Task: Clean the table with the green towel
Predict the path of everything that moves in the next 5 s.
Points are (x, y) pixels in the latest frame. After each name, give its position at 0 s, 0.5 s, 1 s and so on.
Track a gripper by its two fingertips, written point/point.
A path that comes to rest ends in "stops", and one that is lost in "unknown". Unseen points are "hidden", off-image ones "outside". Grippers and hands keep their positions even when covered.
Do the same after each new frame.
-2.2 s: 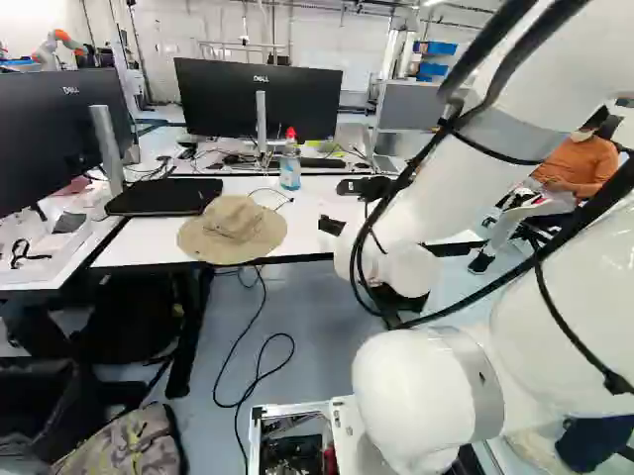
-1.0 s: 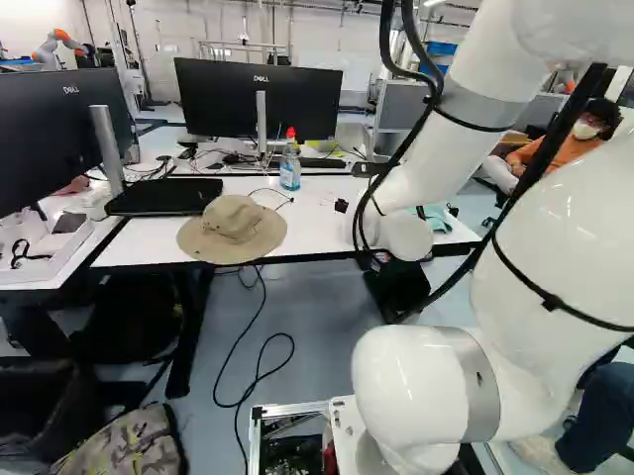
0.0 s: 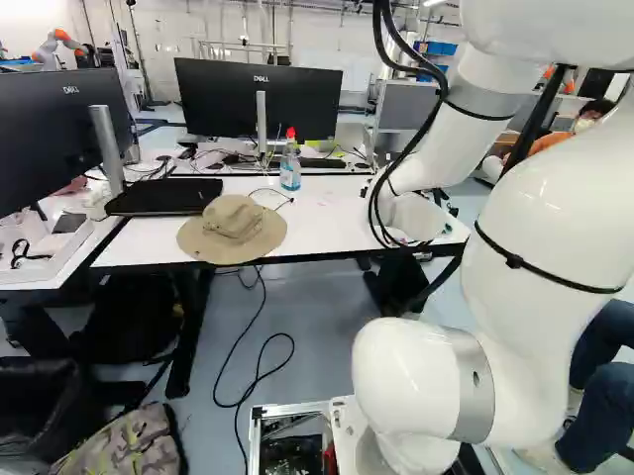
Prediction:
robot's right gripper: (369, 191)/(408, 196) (381, 189)/(420, 195) (393, 187)/(431, 194) (401, 188)/(438, 195) (400, 195)/(436, 203) (398, 204)/(434, 212) (399, 206)/(436, 214) (400, 206)/(436, 215) (401, 206)/(438, 215) (413, 209)/(424, 212) (415, 208)/(421, 209)

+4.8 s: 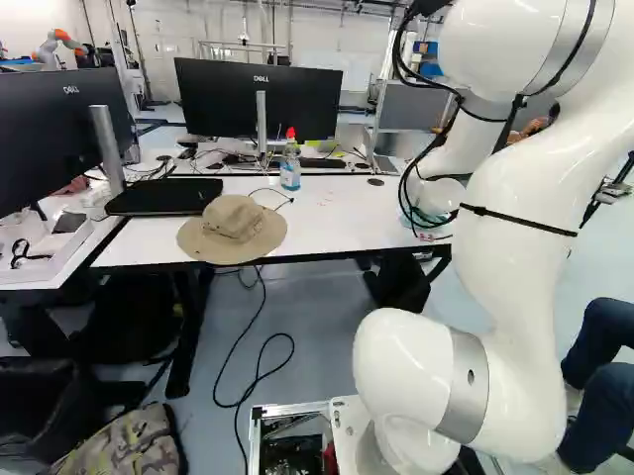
green towel: (425, 216) (421, 209) (411, 198) (400, 188) (389, 180) (376, 176) (363, 177) (352, 178) (350, 181) (349, 185) (349, 187)
robot's right gripper: (415, 210)/(422, 212) (413, 199)/(419, 200) (404, 189)/(410, 190) (393, 181)/(399, 182) (382, 171)/(388, 172) (370, 169)/(376, 170) (357, 170)/(363, 170) (347, 172)/(352, 172) (345, 176)/(350, 177) stops

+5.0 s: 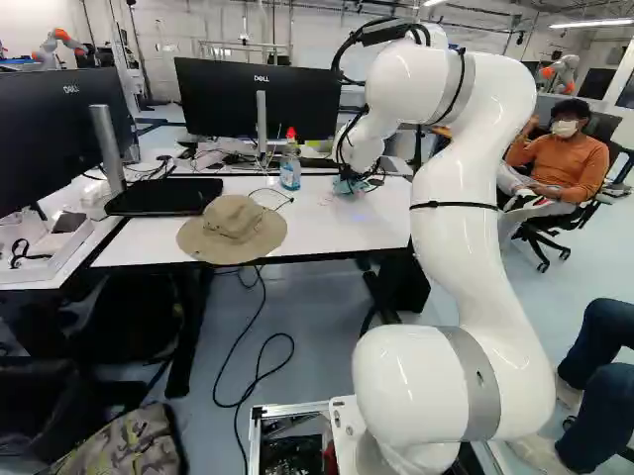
green towel: (349, 187) (349, 189) (349, 191) (349, 191) (348, 190) (343, 189) (334, 188) (327, 190) (323, 195) (326, 198) (331, 200)
robot's right gripper: (344, 181)/(349, 181) (344, 186)/(349, 187) (344, 190)/(349, 190) (344, 190)/(349, 190) (344, 189)/(349, 190) (339, 186)/(344, 186) (329, 185)/(334, 185) (321, 188)/(326, 188) (317, 193)/(323, 193) (313, 199)/(319, 199) (321, 203)/(327, 203)

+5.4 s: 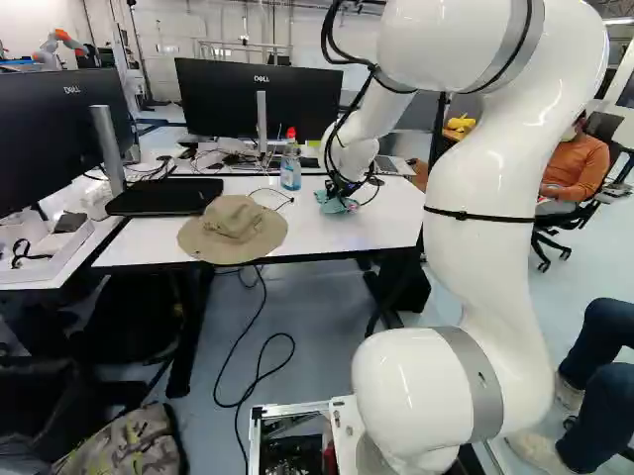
green towel: (335, 202) (343, 199) (348, 195) (344, 191) (335, 190) (327, 191) (323, 196) (327, 199) (335, 200) (343, 198) (349, 194)
robot's right gripper: (331, 203)/(337, 203) (341, 199)/(346, 199) (346, 194)/(352, 195) (341, 189)/(346, 189) (330, 187)/(335, 188) (321, 190)/(326, 190) (317, 195)/(323, 195) (319, 200)/(325, 200) (331, 201)/(337, 201) (341, 198)/(347, 198) (346, 193)/(352, 194)

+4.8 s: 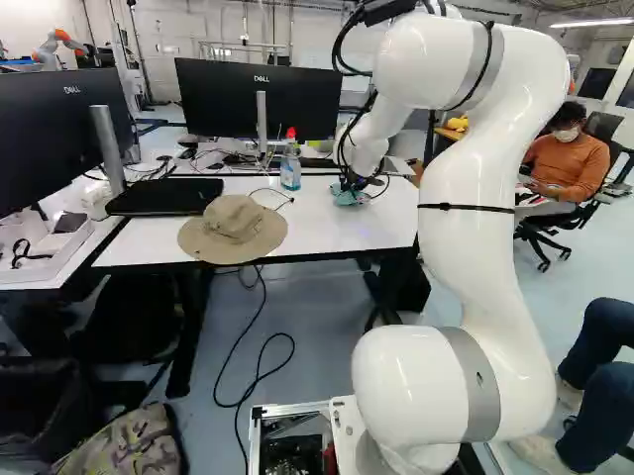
robot's right gripper: (345, 195)/(350, 196) (346, 190)/(351, 190) (346, 186)/(351, 186) (343, 191)/(348, 191) (337, 201)/(343, 202) (337, 202)/(343, 202) (345, 193)/(350, 194) (350, 182)/(356, 183) (344, 181)/(349, 181) (336, 184)/(341, 184) (336, 185)/(341, 185)

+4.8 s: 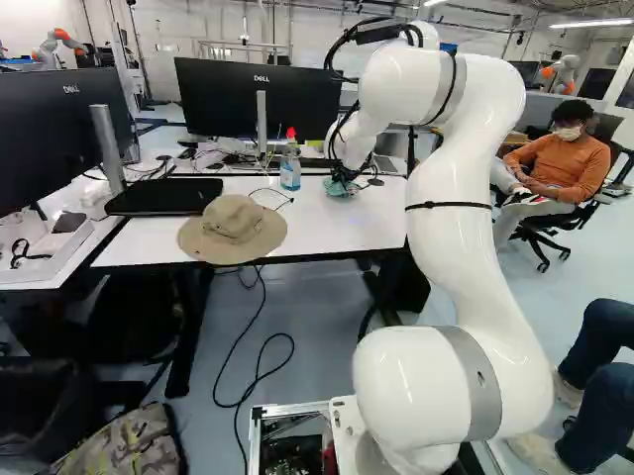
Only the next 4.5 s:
green towel: (341, 188) (341, 189) (341, 189) (340, 190) (333, 190) (327, 190) (329, 193) (339, 193) (341, 190) (331, 189)
robot's right gripper: (336, 185)/(341, 185) (336, 189)/(341, 189) (336, 189)/(341, 190) (336, 189)/(341, 190) (331, 188)/(336, 188) (322, 189)/(327, 189) (325, 194)/(331, 194) (336, 194)/(342, 194) (337, 190)/(342, 190) (326, 189)/(331, 189)

